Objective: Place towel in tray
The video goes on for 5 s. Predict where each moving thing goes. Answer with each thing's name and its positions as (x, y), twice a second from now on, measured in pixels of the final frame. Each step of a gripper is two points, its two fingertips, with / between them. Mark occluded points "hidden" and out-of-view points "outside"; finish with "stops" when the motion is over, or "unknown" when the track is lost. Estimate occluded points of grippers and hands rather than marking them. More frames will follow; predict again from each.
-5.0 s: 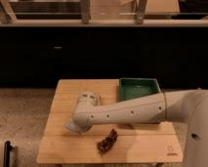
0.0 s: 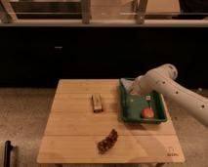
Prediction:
gray towel: (130, 86) (131, 86) (132, 86) (133, 87) (134, 87) (135, 87) (137, 87) (137, 88) (136, 90) (134, 92) (133, 95)
robot's right gripper: (131, 90)/(131, 89) (133, 89)/(133, 88) (136, 90)/(135, 89) (137, 90)/(137, 88) (138, 90)/(137, 88) (139, 91)/(138, 88) (139, 91)/(139, 89) (139, 91)/(139, 89) (139, 93)/(138, 92) (138, 96)/(137, 93) (139, 103)/(134, 90)

